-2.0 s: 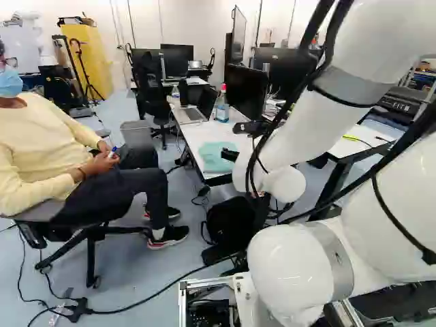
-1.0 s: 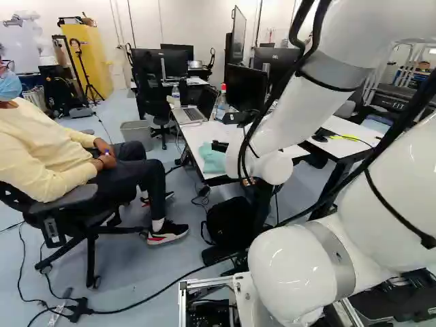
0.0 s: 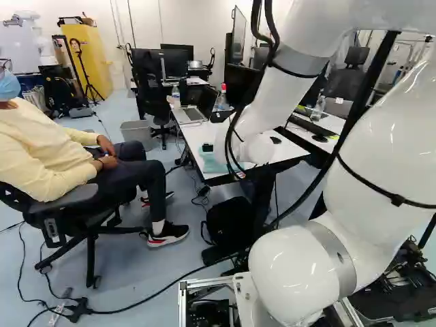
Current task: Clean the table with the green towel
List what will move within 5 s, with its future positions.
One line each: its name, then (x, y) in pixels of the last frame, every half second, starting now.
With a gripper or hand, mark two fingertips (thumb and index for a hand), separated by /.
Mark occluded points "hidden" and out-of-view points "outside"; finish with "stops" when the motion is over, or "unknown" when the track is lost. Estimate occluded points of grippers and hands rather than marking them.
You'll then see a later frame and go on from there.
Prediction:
green towel: (220, 157) (220, 157) (220, 157) (220, 157) (220, 157) (220, 157) (221, 156) (221, 156) (221, 155) (224, 153) (230, 151)
hand on the left: (110, 157)/(117, 161) (110, 157)/(117, 161) (110, 157)/(117, 162) (110, 160)/(116, 164) (108, 165)/(112, 169) stops
hand on the right: (107, 153)/(114, 156) (107, 153)/(115, 157) (107, 153)/(114, 157) (108, 156)/(114, 160) (108, 160)/(114, 164) stops
robot's right gripper: (206, 147)/(233, 144) (205, 148)/(231, 145) (205, 148)/(231, 145) (205, 150)/(232, 147) (206, 153)/(232, 149) (206, 154)/(232, 151) (213, 154)/(224, 152) (216, 153)/(221, 153) (216, 150)/(221, 150) (217, 146)/(222, 145) (225, 145)/(230, 144)

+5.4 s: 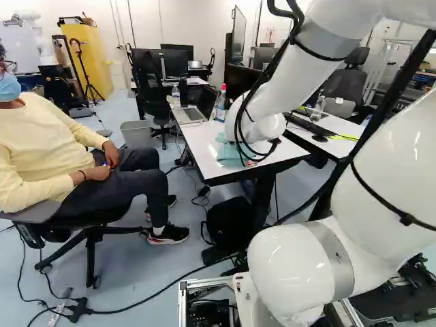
green towel: (234, 150) (239, 147) (244, 149) (244, 150) (243, 152) (243, 153) (244, 153) (249, 155) (257, 152) (257, 148) (249, 146)
robot's right gripper: (230, 141)/(235, 141) (235, 139)/(239, 139) (239, 140)/(244, 140) (238, 142)/(243, 142) (238, 142)/(243, 142) (238, 147)/(243, 147) (238, 148)/(243, 148) (245, 149)/(249, 150) (254, 148)/(258, 148) (253, 143)/(257, 144) (243, 142)/(247, 142)

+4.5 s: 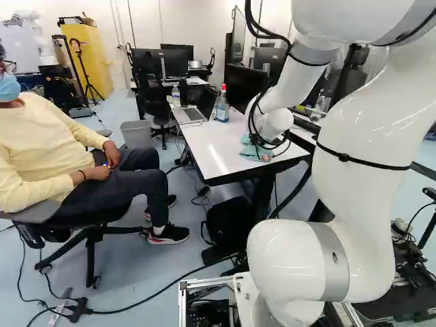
green towel: (257, 148) (249, 146) (244, 150) (251, 154) (254, 151) (255, 148) (247, 147) (244, 151) (242, 152) stops
robot's right gripper: (253, 143)/(257, 144) (243, 142)/(247, 142) (238, 145)/(242, 145) (246, 149)/(251, 149) (255, 147)/(259, 147) (250, 143)/(254, 143) (240, 142)/(245, 143) (238, 146)/(243, 146) (237, 144)/(242, 144) stops

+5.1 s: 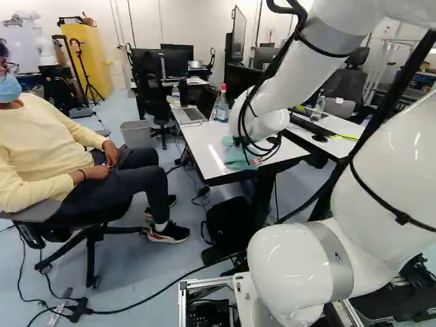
green towel: (240, 153) (240, 151) (239, 150) (239, 150) (240, 153) (240, 155) (240, 155) (242, 155) (247, 158) (255, 156) (259, 152)
robot's right gripper: (235, 144)/(240, 144) (235, 141)/(240, 141) (234, 141)/(239, 141) (234, 142)/(239, 142) (235, 146)/(239, 146) (235, 148)/(240, 148) (235, 149)/(240, 149) (235, 150)/(240, 150) (243, 152)/(248, 152) (252, 150)/(257, 150) (257, 146)/(262, 147)

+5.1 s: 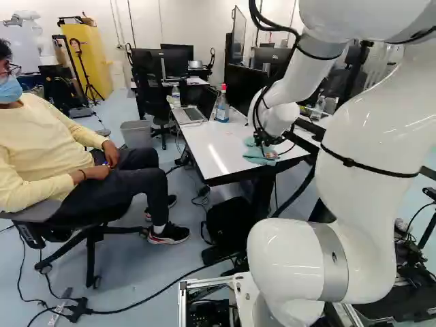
green towel: (260, 151) (254, 147) (246, 146) (241, 149) (245, 150) (253, 150) (255, 149) (249, 146) (244, 147) (240, 149) (235, 152)
robot's right gripper: (257, 145)/(261, 146) (250, 141)/(255, 141) (241, 140)/(245, 140) (235, 143)/(240, 143) (241, 147)/(246, 147) (250, 146)/(255, 147) (255, 143)/(260, 143) (246, 140)/(250, 140) (238, 141)/(242, 141) (233, 145)/(237, 145) (228, 147)/(232, 147)

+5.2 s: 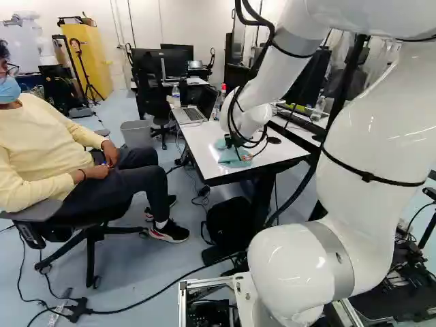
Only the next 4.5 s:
green towel: (234, 153) (234, 152) (234, 150) (234, 147) (236, 143) (240, 138) stops
robot's right gripper: (227, 147)/(232, 147) (229, 143)/(234, 143) (230, 142)/(235, 141) (230, 139)/(235, 139) (233, 134)/(238, 134) (236, 131)/(240, 131) (239, 127)/(243, 127) (239, 126)/(243, 126) (238, 130)/(242, 130) (238, 131)/(242, 131)

